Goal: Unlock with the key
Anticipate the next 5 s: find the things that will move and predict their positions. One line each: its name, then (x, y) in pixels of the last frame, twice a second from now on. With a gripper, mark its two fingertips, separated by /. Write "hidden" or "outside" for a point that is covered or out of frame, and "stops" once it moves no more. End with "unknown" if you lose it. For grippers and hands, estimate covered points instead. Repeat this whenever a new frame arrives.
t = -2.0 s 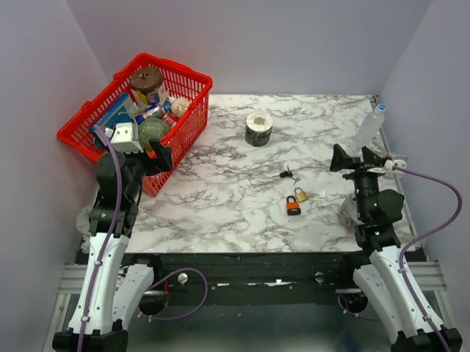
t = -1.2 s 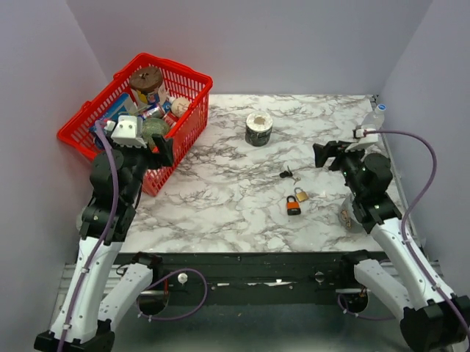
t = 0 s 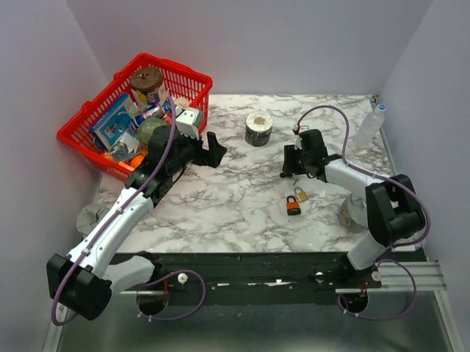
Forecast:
black-headed keys: (286, 173) hidden (285, 173) (280, 171) (264, 164) (260, 168) (260, 173) (261, 176) (261, 178) (261, 180) (261, 182)
robot's left gripper: (204, 141)/(226, 148) (205, 142)/(226, 148) (206, 143)/(228, 150) (211, 143)/(231, 151) (238, 157)/(253, 167) (244, 166)/(257, 178) (248, 171)/(258, 182) (252, 175)/(261, 186) (245, 173)/(258, 185) (255, 183)/(256, 183) (255, 183)/(255, 183)
robot's right gripper: (283, 169)/(296, 168) (281, 173)/(292, 171) (286, 170)/(289, 170) (282, 168)/(282, 168) (265, 160)/(265, 160) (261, 164)/(261, 164) (261, 170)/(261, 170) (261, 172)/(261, 172) (262, 175)/(262, 175) (261, 176)/(261, 176) (260, 175)/(264, 174)

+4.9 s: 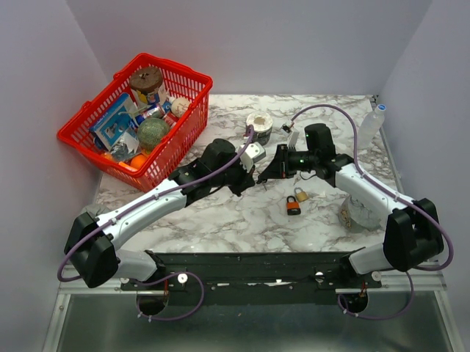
black-headed keys: (261, 181) (262, 191) (264, 193) (261, 196) (259, 194) (263, 177) (292, 147) (320, 134) (328, 137) (324, 142) (323, 143)
robot's left gripper: (255, 183)/(255, 183) (257, 186)/(257, 186) (259, 192)/(259, 192) (259, 192)/(259, 192) (258, 190)/(258, 190) (236, 162)/(251, 178) (252, 179)/(270, 188) (280, 195)/(301, 198) (285, 205)/(303, 208) (288, 207)/(299, 209) (259, 205)/(270, 208)
robot's right gripper: (260, 176)/(262, 176) (268, 174)/(277, 166) (264, 191)/(268, 184) (264, 193)/(266, 189) (263, 192)/(263, 192) (263, 179)/(263, 179) (284, 145)/(284, 145) (325, 135)/(325, 135) (333, 139)/(333, 139) (330, 139)/(330, 139) (325, 139)/(325, 139)

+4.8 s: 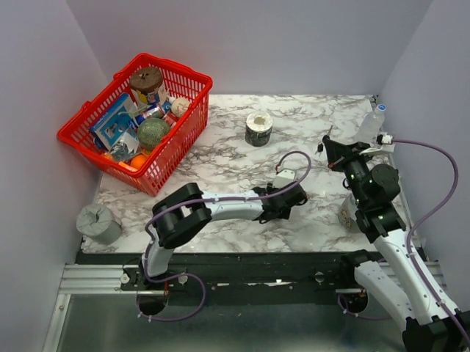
black-headed keys: (324, 143) (321, 143) (319, 142) (313, 144) (307, 153) (296, 166) (268, 185) (239, 195) (227, 192) (224, 189) (224, 188)
robot's left gripper: (272, 207)/(283, 210) (251, 204)/(266, 209) (253, 204)/(264, 207) (256, 196)/(268, 197) (219, 174)/(231, 177) (212, 172)/(221, 178) (217, 160)/(228, 165) (220, 159)/(231, 164) (221, 161)/(232, 166) stops
robot's right gripper: (328, 139)/(328, 139) (324, 139)/(324, 139) (323, 140)/(323, 140) (320, 141)/(320, 141) (312, 146)/(312, 146) (304, 161)/(304, 161) (269, 185)/(269, 185) (239, 194)/(239, 194) (228, 187)/(228, 187) stops

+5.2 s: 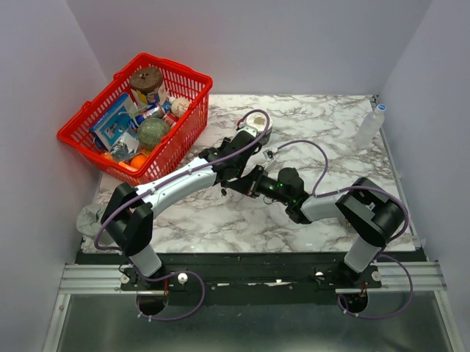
black-headed keys: (224, 188) (224, 187) (225, 187) (225, 186) (225, 184) (225, 180) (224, 177) (224, 176) (224, 174) (225, 172) (229, 171)
robot's left gripper: (223, 162)/(234, 167) (223, 162)/(234, 167) (223, 161)/(234, 166) (224, 161)/(235, 165) (224, 160)/(235, 165) (224, 157)/(236, 161) (223, 152)/(235, 156) (224, 151)/(235, 155) (224, 150)/(235, 153) (226, 149)/(237, 153) (231, 152)/(241, 156)
robot's right gripper: (227, 184)/(227, 184) (228, 184)/(228, 184) (229, 183)/(229, 183) (230, 180)/(230, 180) (230, 180)/(230, 180) (229, 176)/(229, 176) (228, 171)/(228, 171) (228, 169)/(228, 169) (227, 167)/(227, 167) (229, 165)/(229, 165) (233, 167)/(233, 167)

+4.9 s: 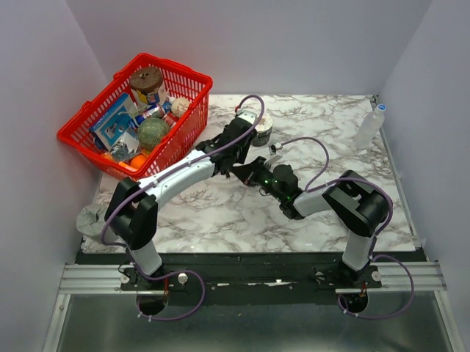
black-headed keys: (228, 171) (233, 172) (235, 172) (237, 171) (237, 173) (235, 182) (231, 194) (230, 203) (230, 208) (233, 217) (246, 212)
robot's left gripper: (229, 150)/(240, 154) (234, 153)/(244, 157) (236, 152)/(246, 156) (238, 151)/(248, 155) (238, 152)/(249, 155) (233, 157)/(243, 160) (226, 175)/(236, 176) (223, 184)/(234, 185) (223, 189)/(233, 190) (218, 176)/(228, 177) (215, 185)/(226, 186)
robot's right gripper: (232, 166)/(232, 166) (237, 168)/(237, 168) (239, 167)/(239, 167) (241, 165)/(241, 165) (241, 167)/(241, 167) (240, 174)/(240, 174) (233, 192)/(233, 192) (231, 202)/(231, 202) (231, 208)/(231, 208) (226, 225)/(226, 225) (254, 204)/(254, 204)

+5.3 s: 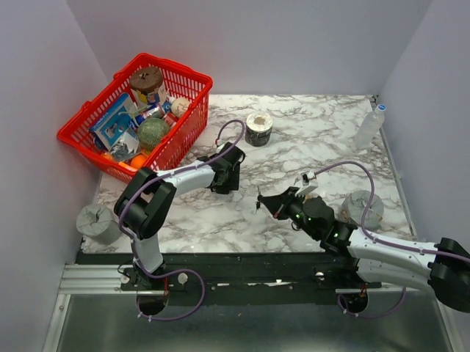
black-headed keys: (258, 200) (261, 200) (252, 204) (236, 207) (220, 206) (217, 202) (217, 199) (219, 197) (219, 197) (217, 194) (216, 193)
robot's left gripper: (215, 186)/(232, 187) (215, 186)/(227, 186) (218, 185)/(228, 185) (207, 184)/(218, 185) (207, 174)/(218, 176) (212, 177)/(223, 178) (212, 177)/(223, 178) (212, 177)/(223, 178) (212, 177)/(223, 178) (213, 175)/(224, 175) (211, 171)/(222, 171)
robot's right gripper: (262, 197)/(262, 197) (264, 198)/(264, 198) (259, 201)/(259, 201) (239, 206)/(239, 206) (221, 204)/(221, 204) (218, 200)/(218, 200) (220, 197)/(220, 197) (221, 196)/(221, 196) (222, 195)/(222, 195) (221, 192)/(221, 192) (218, 188)/(218, 188)

